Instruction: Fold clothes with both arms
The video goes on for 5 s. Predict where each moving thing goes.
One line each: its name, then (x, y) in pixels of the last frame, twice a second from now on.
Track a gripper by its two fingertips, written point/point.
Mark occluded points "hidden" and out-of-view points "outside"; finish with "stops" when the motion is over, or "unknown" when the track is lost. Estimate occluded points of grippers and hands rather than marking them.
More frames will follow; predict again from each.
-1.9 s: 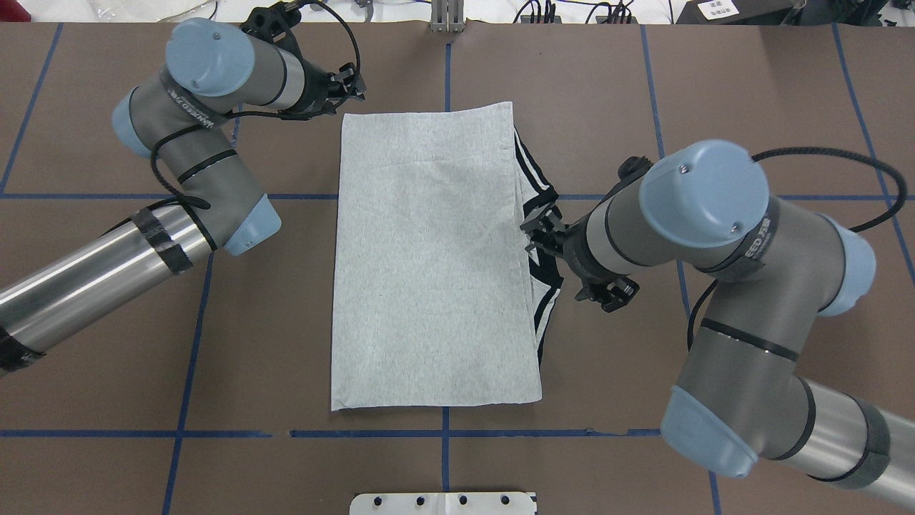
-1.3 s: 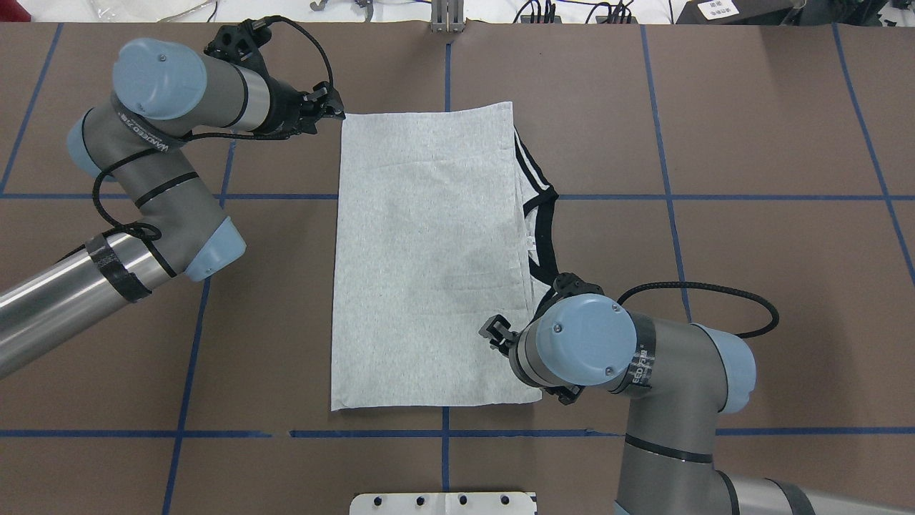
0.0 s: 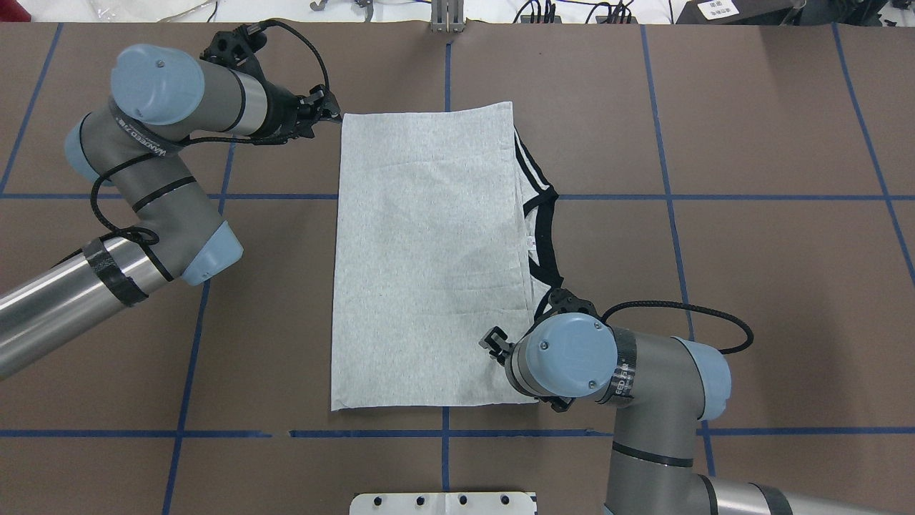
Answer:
grey shirt with black stripes: (437, 257) (437, 257) (437, 257) (437, 259) (438, 262) (440, 266) (440, 266) (440, 266) (440, 266) (441, 279) (441, 290)
robot's left gripper: (313, 131)/(339, 117) (313, 130)/(339, 117) (312, 128)/(338, 114) (324, 184)/(349, 166) (345, 328)/(373, 306) (338, 391)/(370, 366) (327, 406)/(362, 380) (323, 419)/(358, 392) (332, 415)/(350, 401) (345, 412)/(346, 411) (351, 434)/(352, 433)
robot's right gripper: (497, 355)/(538, 390) (502, 363)/(530, 389) (513, 374)/(516, 378) (507, 370)/(510, 372) (511, 379)/(514, 382) (510, 383)/(513, 386) (510, 383)/(512, 386) (509, 383)/(512, 386) (508, 383)/(511, 386) (511, 386)/(514, 389) (513, 416)/(515, 419)

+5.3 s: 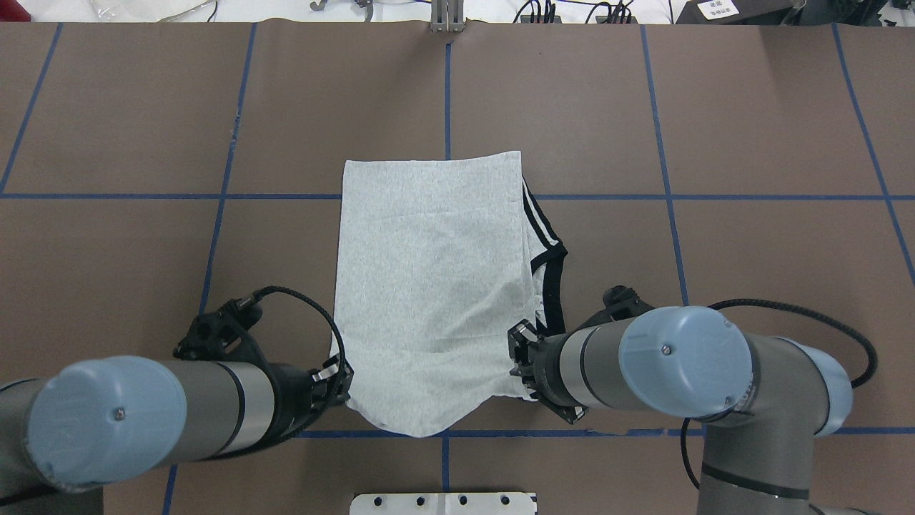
grey shirt with black stripes: (440, 290) (440, 258) (442, 245) (438, 233) (433, 222) stops
robot's left gripper: (343, 392)/(344, 391) (338, 275)/(339, 274) (342, 208)/(343, 207) (332, 167)/(333, 166) (305, 110)/(331, 100) (270, 82)/(303, 75) (145, 63)/(178, 70) outside/(24, 90) outside outside outside
robot's right gripper: (516, 371)/(518, 375) (520, 255)/(522, 259) (504, 195)/(505, 198) (504, 169)/(507, 176) (512, 101)/(535, 138) (573, 82)/(608, 120) (709, 90)/(756, 112) (853, 112)/(908, 114) outside outside outside

